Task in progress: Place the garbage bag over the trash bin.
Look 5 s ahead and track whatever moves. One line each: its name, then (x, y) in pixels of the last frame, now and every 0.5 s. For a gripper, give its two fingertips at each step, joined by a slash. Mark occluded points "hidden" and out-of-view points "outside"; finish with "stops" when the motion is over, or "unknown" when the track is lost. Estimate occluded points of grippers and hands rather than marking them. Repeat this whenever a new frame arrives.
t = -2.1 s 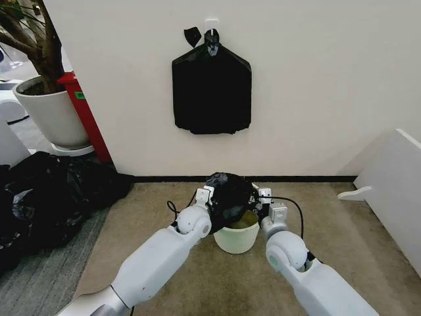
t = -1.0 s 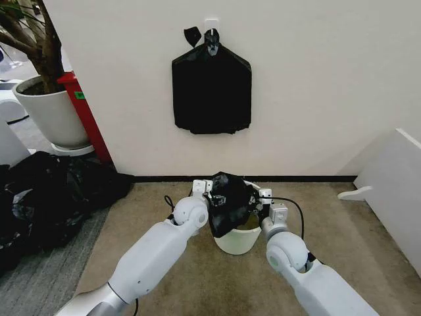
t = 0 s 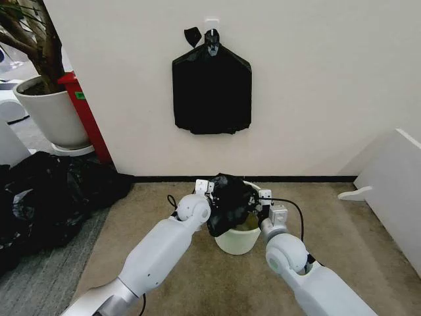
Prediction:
black garbage bag: (230, 203) (219, 198) (209, 194) (208, 195) (211, 200) (214, 197) (215, 193) (209, 190) (208, 187) (210, 184) (212, 182)
pale green trash bin: (236, 217) (228, 208) (221, 203) (220, 204) (220, 208) (218, 210) (215, 208) (209, 199) (208, 193) (210, 190) (212, 187)
robot's left gripper: (214, 203)/(217, 203) (209, 192)/(210, 192) (198, 182)/(198, 182) (198, 180)/(199, 180) (200, 184)/(201, 184) (196, 180)/(196, 180) (195, 176)/(196, 176) (192, 167)/(192, 167) (184, 163)/(184, 163) (181, 164)/(181, 164) (188, 163)/(189, 163)
robot's right gripper: (252, 189)/(252, 189) (257, 185)/(248, 186) (249, 176)/(228, 188) (237, 180)/(227, 187) (227, 181)/(227, 181) (243, 176)/(242, 177) (250, 183)/(250, 183) (242, 198)/(241, 198) (258, 191)/(245, 195) (237, 182)/(214, 195) (222, 198)/(204, 209)

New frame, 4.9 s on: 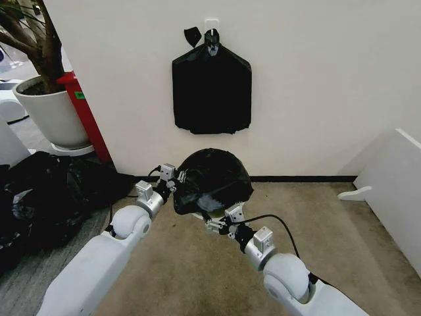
black garbage bag: (212, 182) (212, 182) (211, 182) (212, 182) (220, 178) (216, 183) (214, 187) (224, 192) (230, 198) (231, 204) (231, 208)
pale green trash bin: (212, 187) (212, 187) (212, 184) (211, 182) (218, 180) (215, 183) (213, 186) (224, 192) (230, 197) (232, 202) (232, 204)
robot's left gripper: (188, 163)/(188, 163) (188, 163)/(188, 163) (185, 160)/(186, 160) (185, 160)/(186, 160) (189, 163)/(189, 163) (190, 162)/(191, 162) (185, 166)/(185, 166) (198, 171)/(199, 171) (202, 174)/(202, 174) (205, 178)/(205, 178) (203, 179)/(204, 179)
robot's right gripper: (222, 197)/(202, 209) (217, 205)/(209, 210) (210, 215)/(210, 215) (222, 216)/(222, 216) (236, 205)/(236, 205) (232, 213)/(229, 216) (225, 226)/(217, 252) (218, 187)/(208, 191) (228, 185)/(228, 185) (238, 183)/(238, 183) (240, 187)/(240, 187)

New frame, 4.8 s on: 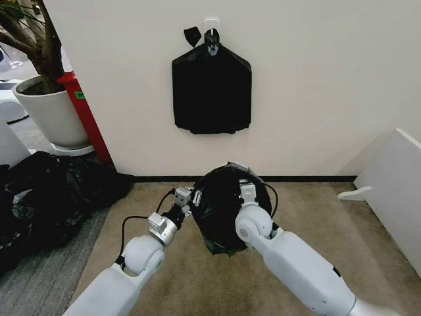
robot's right gripper: (245, 188)/(244, 188) (226, 194)/(226, 194) (237, 203)/(237, 203) (229, 189)/(229, 189) (241, 189)/(241, 189) (231, 197)/(231, 197) (232, 194)/(232, 194) (235, 204)/(235, 204) (230, 181)/(230, 181) (234, 183)/(234, 183) (231, 174)/(230, 174)

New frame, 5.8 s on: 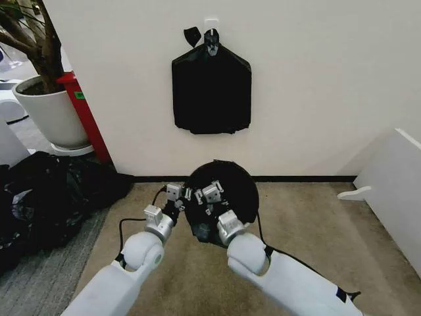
black garbage bag: (222, 201) (211, 182) (200, 175) (198, 175) (202, 173) (205, 171) (206, 169) (202, 169) (196, 173) (199, 193) (214, 219)
pale green trash bin: (222, 198) (211, 180) (200, 172) (198, 172) (202, 171) (205, 170) (206, 169) (201, 168) (195, 172) (198, 192) (213, 220)
robot's left gripper: (194, 179)/(194, 179) (181, 168)/(182, 168) (169, 161)/(169, 161) (168, 161)/(168, 161) (172, 158)/(172, 158) (172, 156)/(173, 156) (174, 157)/(175, 157) (168, 158)/(169, 158) (162, 159)/(163, 159) (167, 187)/(167, 187) (185, 213)/(185, 213)
robot's right gripper: (203, 175)/(195, 179) (220, 174)/(197, 182) (243, 202)/(216, 203) (231, 194)/(205, 191) (227, 219)/(202, 216) (236, 214)/(213, 211) (250, 208)/(228, 204) (263, 203)/(240, 202) (238, 199)/(217, 217) (261, 170)/(234, 181) (260, 166)/(230, 177)

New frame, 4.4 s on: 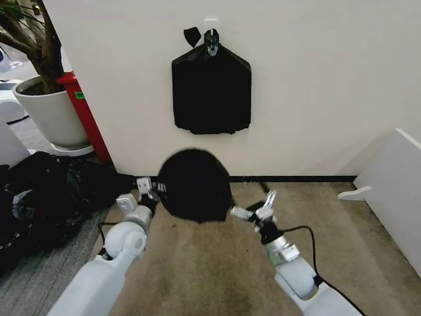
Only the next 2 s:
black garbage bag: (195, 186) (214, 221) (212, 211) stops
pale green trash bin: (194, 185) (214, 221) (210, 215) stops
robot's left gripper: (164, 179)/(164, 179) (184, 213)/(185, 213) (182, 211)/(188, 209) (172, 211)/(190, 205) (134, 163)/(161, 162)
robot's right gripper: (256, 177)/(230, 189) (261, 165)/(231, 175) (252, 176)/(224, 185) (250, 186)/(224, 192) (284, 173)/(256, 174)

